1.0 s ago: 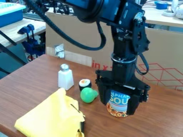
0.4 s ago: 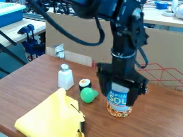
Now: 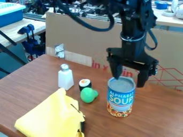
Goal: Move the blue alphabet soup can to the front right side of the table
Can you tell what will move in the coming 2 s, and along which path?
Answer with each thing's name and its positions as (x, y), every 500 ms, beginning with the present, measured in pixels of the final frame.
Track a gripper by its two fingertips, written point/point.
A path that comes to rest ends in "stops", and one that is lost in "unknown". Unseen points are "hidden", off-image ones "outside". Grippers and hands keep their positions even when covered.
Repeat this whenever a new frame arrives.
blue alphabet soup can: (120, 97) (120, 97) (119, 100) (125, 113) (138, 130)
black robot gripper: (117, 78)/(140, 87) (117, 83)/(139, 91) (115, 90)/(137, 97) (121, 106)/(146, 112) (134, 128)/(167, 130)

